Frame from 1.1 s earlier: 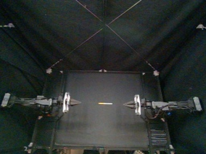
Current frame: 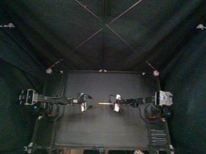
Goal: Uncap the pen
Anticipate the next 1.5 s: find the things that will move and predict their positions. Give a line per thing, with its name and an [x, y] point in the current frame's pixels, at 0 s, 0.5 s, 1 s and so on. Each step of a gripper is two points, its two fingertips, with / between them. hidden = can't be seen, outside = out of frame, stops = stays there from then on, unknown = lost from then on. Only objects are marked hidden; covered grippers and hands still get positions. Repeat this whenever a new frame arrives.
robot's left gripper: [93, 99]/[93, 107] [95, 100]/[95, 107] [97, 99]/[97, 106] [98, 101]/[98, 104]

